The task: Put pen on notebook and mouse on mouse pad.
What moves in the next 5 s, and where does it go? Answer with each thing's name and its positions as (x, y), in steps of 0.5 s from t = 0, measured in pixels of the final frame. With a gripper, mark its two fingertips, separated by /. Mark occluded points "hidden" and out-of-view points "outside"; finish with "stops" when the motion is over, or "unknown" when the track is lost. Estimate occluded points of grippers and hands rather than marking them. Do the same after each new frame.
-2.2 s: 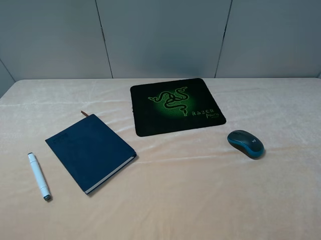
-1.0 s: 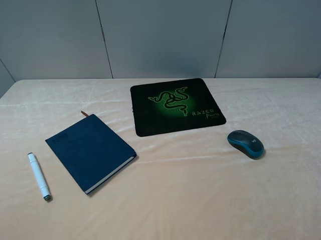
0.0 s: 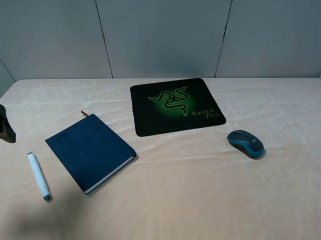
white marker pen: (39, 176) (39, 176) (39, 176) (39, 176) (39, 176) (37, 178) (33, 180) (27, 171) (32, 159) (53, 151) (76, 146)
left gripper: (0, 166)/(14, 142) (0, 173)/(45, 151) (4, 179)/(50, 158) (8, 185)/(55, 165) (11, 191)/(55, 172) (24, 187)/(44, 179) (28, 186)/(40, 181) (22, 177)/(33, 171) (27, 164)/(38, 159) (49, 156)/(59, 151) (72, 150)/(82, 145)

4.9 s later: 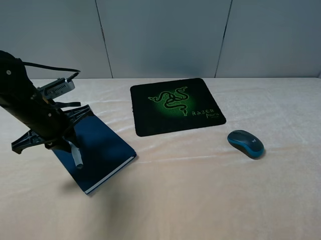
white marker pen: (74, 146) (80, 146) (82, 148) stops
left gripper: (70, 151)/(79, 145) (75, 150)/(86, 144) (75, 149)/(88, 143) (62, 154)/(95, 137) (37, 149)/(83, 127) outside outside outside outside outside outside

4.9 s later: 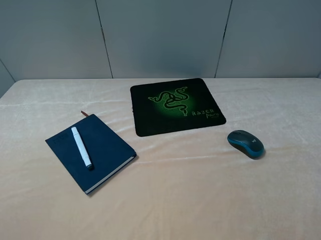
right gripper: outside outside outside outside outside (304, 141)/(311, 129) (276, 144)/(289, 132) (248, 147)/(266, 134) (231, 151)/(253, 137) (229, 156)/(252, 140) (231, 155)/(252, 140)

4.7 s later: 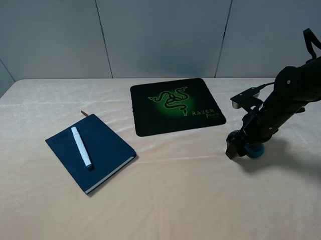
blue and gray mouse: (246, 144) (246, 142) (247, 139) (249, 115) (251, 91) (240, 79) (214, 76) (205, 73) (196, 75) (188, 86) (183, 95)
right gripper: (229, 157)/(252, 141) (233, 153)/(252, 139) (236, 147)/(252, 136) (238, 122)/(255, 112) (238, 98)/(257, 89) (228, 86)/(247, 77) (203, 83)/(221, 75) (195, 79)/(212, 72) (186, 82)/(203, 75) (179, 92)/(194, 86) (175, 100)/(189, 94)

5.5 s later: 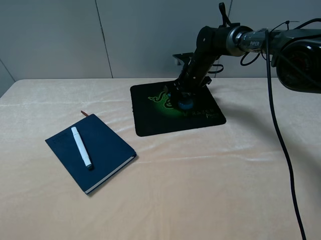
right gripper: (173, 106)/(187, 100) (167, 107)/(192, 98) (167, 101)/(193, 94) (170, 85)/(197, 79) (179, 67)/(209, 61) (199, 56)/(234, 49) (223, 53)/(263, 44) (263, 88)/(305, 76) outside outside outside

